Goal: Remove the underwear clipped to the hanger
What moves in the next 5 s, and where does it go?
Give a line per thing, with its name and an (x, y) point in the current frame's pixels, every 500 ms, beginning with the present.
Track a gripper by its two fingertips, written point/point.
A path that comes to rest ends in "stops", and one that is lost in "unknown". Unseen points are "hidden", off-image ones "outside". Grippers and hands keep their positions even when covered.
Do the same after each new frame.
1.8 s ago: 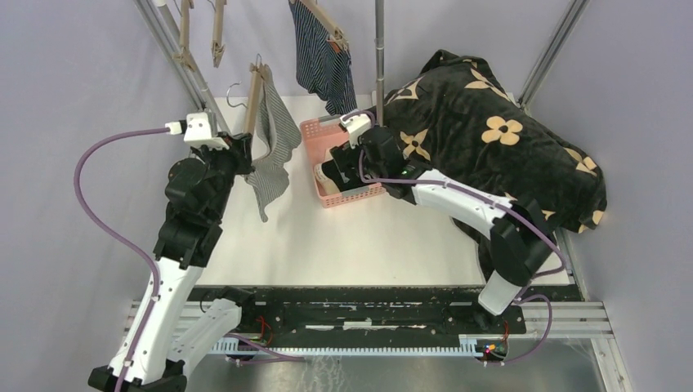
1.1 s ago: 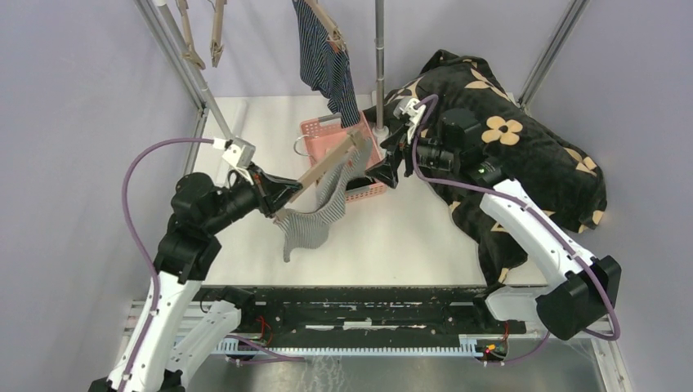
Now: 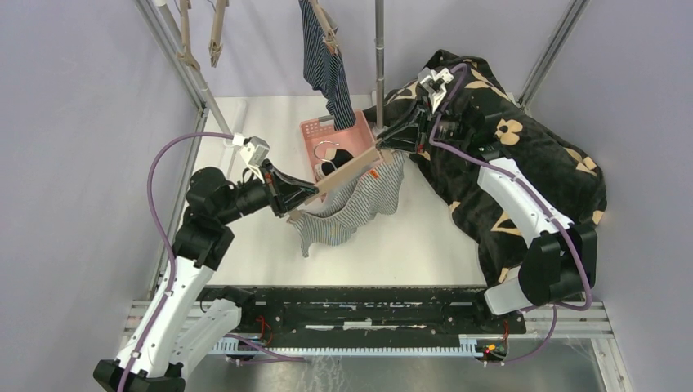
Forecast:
grey striped underwear: (353, 204) (298, 249) (315, 237) (325, 238) (335, 238) (342, 238) (342, 237) (343, 235) (347, 233) (349, 231) (352, 229)
wooden clip hanger: (341, 173) (340, 166) (342, 158) (365, 160) (370, 159) (373, 159) (368, 155) (359, 148) (362, 146) (366, 145) (369, 145)
robot's left gripper: (317, 186)/(317, 186) (315, 181)/(315, 182) (317, 174)/(317, 174) (341, 175)/(341, 175) (347, 176)/(347, 176) (349, 174)/(349, 174) (346, 177)/(346, 177) (337, 166)/(337, 166) (341, 168)/(341, 168) (343, 170)/(343, 170) (325, 165)/(333, 171)
robot's right gripper: (378, 141)/(378, 139) (376, 145)/(377, 129) (385, 156)/(392, 139) (370, 156)/(373, 141) (365, 154)/(366, 142) (367, 151)/(370, 139) (368, 152)/(371, 139) (363, 153)/(367, 132) (362, 132)/(362, 132) (365, 135)/(365, 135) (370, 134)/(370, 134)

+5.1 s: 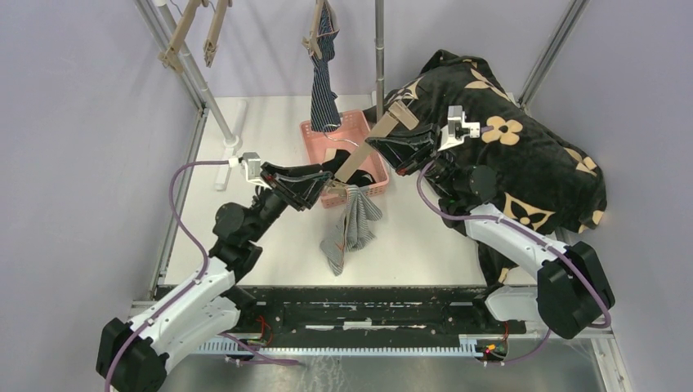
grey striped underwear: (352, 228) (357, 225) (357, 225) (357, 225) (358, 225) (358, 225) (361, 226) (374, 226) stops
wooden clip hanger: (369, 145) (371, 145) (371, 146) (371, 146) (372, 145) (374, 145) (374, 145) (374, 148) (374, 149) (374, 151) (350, 127)
robot's left gripper: (321, 165)/(330, 171) (330, 172)/(340, 179) (329, 185)/(337, 200) (330, 185)/(342, 206) (323, 175)/(339, 193) (334, 176)/(345, 189) (343, 181)/(345, 185) (337, 164)/(347, 181) (349, 173)/(354, 184) (353, 182)/(353, 182) (337, 163)/(337, 163)
robot's right gripper: (371, 134)/(371, 134) (373, 133)/(373, 133) (373, 135)/(373, 135) (373, 134)/(373, 134) (373, 134)/(373, 134) (373, 135)/(373, 135) (376, 133)/(376, 133) (375, 136)/(375, 136) (374, 139)/(374, 139) (371, 143)/(371, 143) (376, 149)/(382, 135)

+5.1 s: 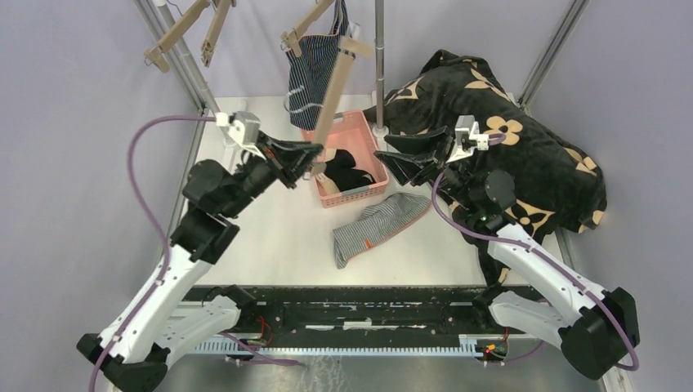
grey striped underwear: (377, 226) (377, 226) (377, 226) (378, 225) (368, 221) (363, 215) (364, 192) (348, 152) (338, 130) (330, 136) (326, 154)
wooden clip hanger: (330, 103) (271, 92) (211, 81) (239, 55) (245, 42) (246, 26) (238, 17) (237, 13) (238, 15) stops
robot's left gripper: (320, 143)/(320, 143) (243, 129)/(243, 129) (214, 113)/(214, 113) (240, 87)/(240, 87) (241, 74)/(241, 74) (242, 51)/(242, 51) (241, 34)/(241, 34) (242, 31)/(242, 31) (231, 34)/(251, 27) (205, 35)/(231, 27) (230, 16)/(256, 13)
robot's right gripper: (377, 150)/(385, 136) (380, 184)/(393, 176) (369, 233)/(385, 223) (368, 228)/(376, 223) (372, 223)/(372, 223) (378, 211)/(378, 211) (383, 197)/(383, 197) (348, 155)/(348, 155) (357, 120)/(357, 120) (341, 125)/(341, 125) (332, 148)/(347, 140)

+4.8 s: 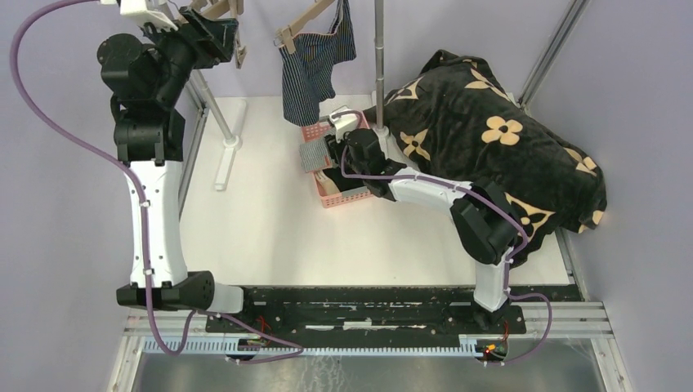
grey striped underwear: (323, 153) (333, 157) (336, 157) stops
navy striped underwear: (314, 61) (316, 63) (318, 62) (319, 62) (324, 55) (334, 48) (322, 40) (318, 40) (310, 46) (305, 77) (300, 115)
wooden clip hanger: (314, 11) (316, 12) (318, 11) (319, 10) (315, 8) (313, 7) (309, 7) (301, 7) (294, 10) (287, 47) (279, 94)
robot's left gripper: (209, 23)/(236, 20) outside (288, 9)/(307, 8) (295, 13)/(307, 13) (302, 19)/(306, 19) (306, 22)/(308, 22) (309, 21)/(309, 21) (301, 15)/(301, 15) (294, 25)/(294, 25) (283, 76)/(283, 76) (286, 155)/(286, 155)
robot's right gripper: (330, 146)/(344, 138) (342, 160)/(357, 152) (341, 166)/(356, 158) (343, 171)/(357, 161) (343, 172)/(358, 162) (344, 171)/(360, 161) (346, 175)/(362, 164) (349, 182)/(364, 171) (350, 182)/(364, 171) (353, 180)/(368, 169) (380, 151)/(404, 139)

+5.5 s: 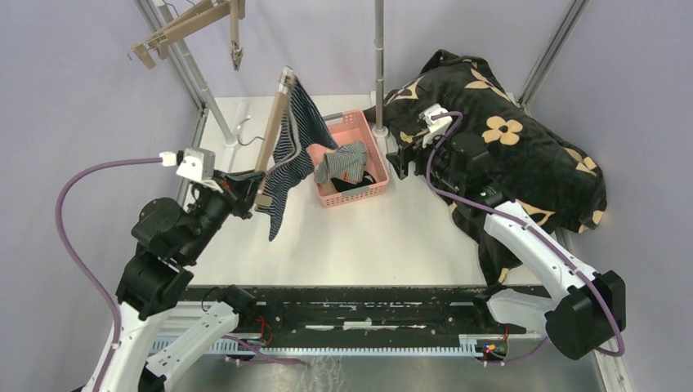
navy striped underwear: (295, 152) (321, 207) (337, 216) (353, 225) (343, 235) (332, 247) (330, 253) (340, 248) (358, 247) (363, 240) (369, 232)
wooden clip hanger: (271, 139) (323, 177) (337, 184) (352, 192) (353, 187) (353, 181) (356, 171) (365, 156) (383, 153) (391, 145) (397, 140)
robot's left gripper: (264, 171)/(264, 171) (305, 205)/(305, 205) (321, 217)/(321, 217) (323, 210)/(323, 210) (326, 209)/(326, 209) (329, 213)/(329, 213) (330, 194)/(330, 194) (342, 180)/(342, 180) (360, 179)/(360, 179) (369, 172)/(369, 172) (373, 166)/(373, 167)
robot's right gripper: (388, 154)/(412, 139) (389, 163)/(407, 139) (393, 179)/(394, 150) (393, 182)/(391, 161) (393, 182)/(390, 159) (395, 181)/(393, 169) (389, 171)/(396, 146) (396, 148)/(403, 130) (395, 143)/(399, 124) (393, 135)/(394, 129) (396, 129)/(396, 129)

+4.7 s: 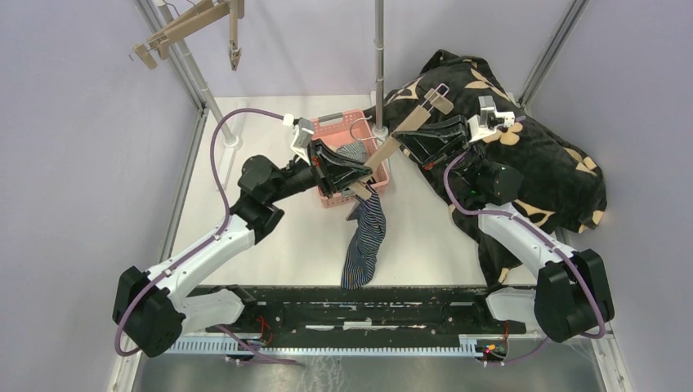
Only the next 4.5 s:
navy striped underwear: (365, 237) (368, 231) (369, 231) (371, 229) (371, 228) (371, 226) (372, 224) (372, 222) (376, 232) (378, 234)
robot's left gripper: (372, 168)/(372, 168) (370, 162)/(375, 174) (343, 159)/(355, 179) (351, 166)/(364, 185) (363, 172)/(366, 178) (363, 167)/(368, 175) (357, 159)/(371, 181) (369, 174)/(370, 176) (363, 161)/(369, 174) (367, 158)/(373, 171)

